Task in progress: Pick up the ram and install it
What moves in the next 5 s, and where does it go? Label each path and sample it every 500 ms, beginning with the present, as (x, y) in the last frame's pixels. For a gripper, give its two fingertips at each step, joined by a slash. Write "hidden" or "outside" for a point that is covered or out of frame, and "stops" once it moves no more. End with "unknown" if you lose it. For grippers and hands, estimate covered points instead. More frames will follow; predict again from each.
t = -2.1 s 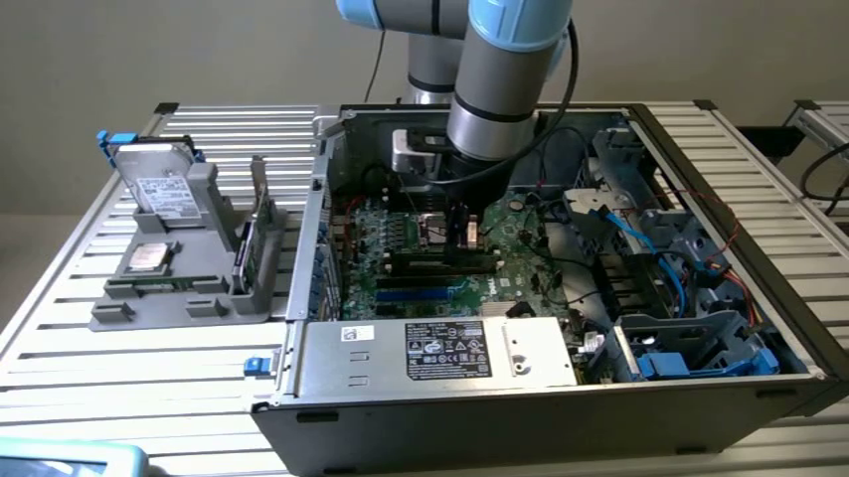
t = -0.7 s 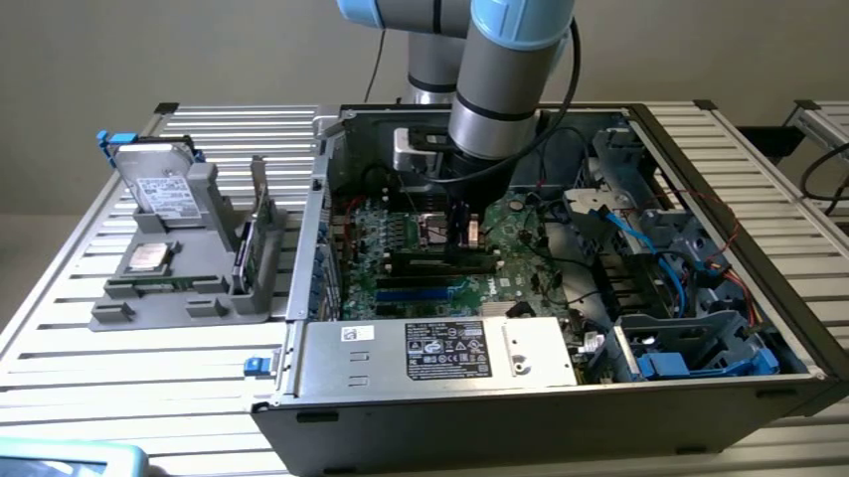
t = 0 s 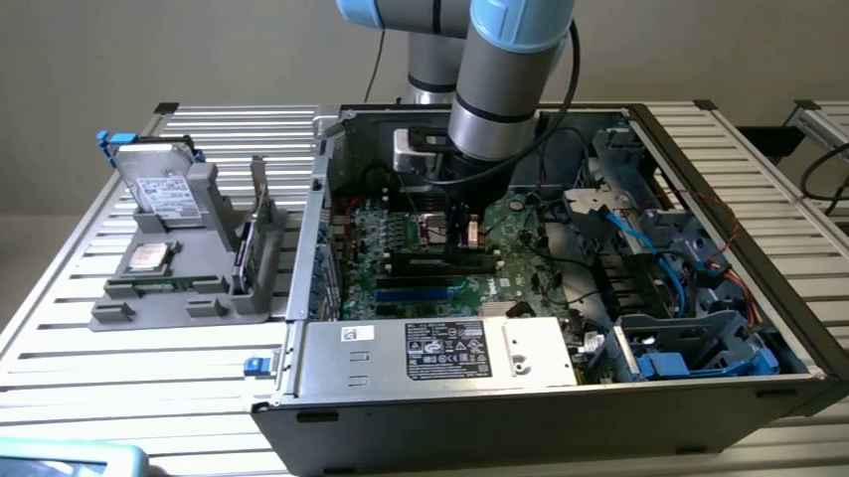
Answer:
gripper: (451, 258)/(451, 260) (451, 259)/(451, 261) (451, 259)/(451, 261) (451, 259)/(451, 261) (451, 259)/(451, 261) (451, 260)/(451, 261) (451, 260)/(451, 261) (450, 256)/(452, 266) (450, 249)/(453, 270) (451, 244)/(454, 265) (452, 237)/(455, 258)

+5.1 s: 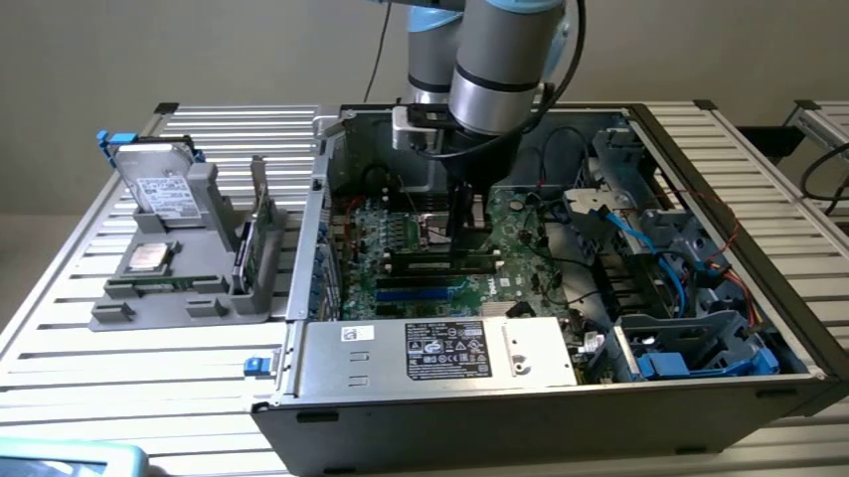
gripper: (453, 236)/(456, 257) (460, 233)/(463, 254) (460, 232)/(464, 252) (457, 233)/(461, 252) (455, 228)/(459, 247) (456, 224)/(460, 242) stops

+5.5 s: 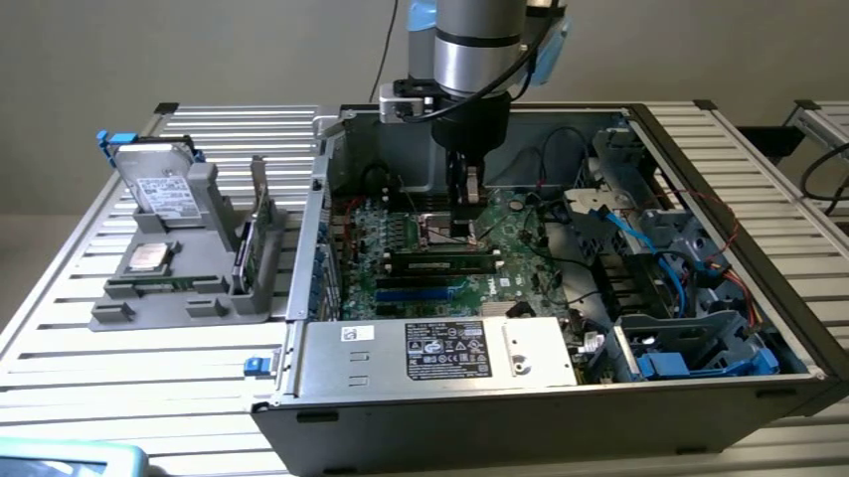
gripper: (458, 234)/(458, 234) (457, 236)/(458, 237) (460, 242)/(460, 242) (465, 247)/(465, 247) (471, 250)/(471, 250) (471, 251)/(471, 251) (472, 254)/(472, 254) stops

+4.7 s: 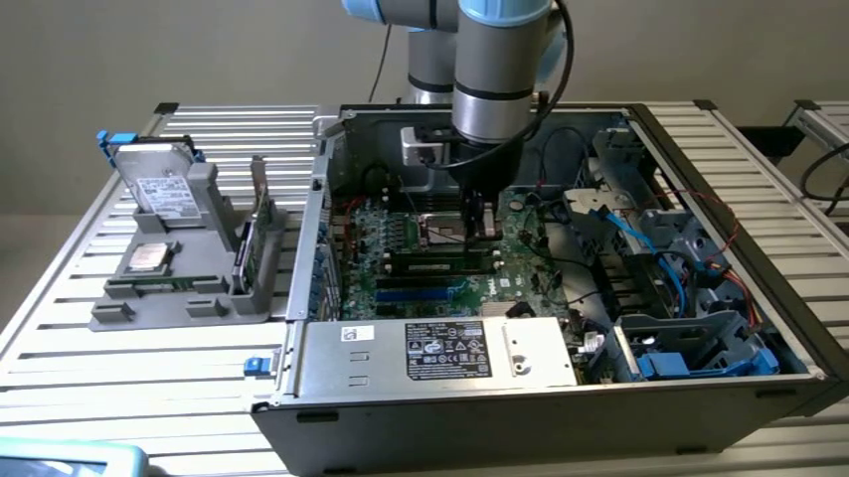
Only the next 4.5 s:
gripper: (471, 260)/(471, 260) (471, 255)/(471, 255) (466, 245)/(466, 246) (456, 241)/(456, 241) (444, 243)/(444, 243) (433, 245)/(433, 246) (432, 249)/(432, 249) (432, 252)/(432, 253) (430, 256)/(430, 256) (430, 259)/(430, 259)

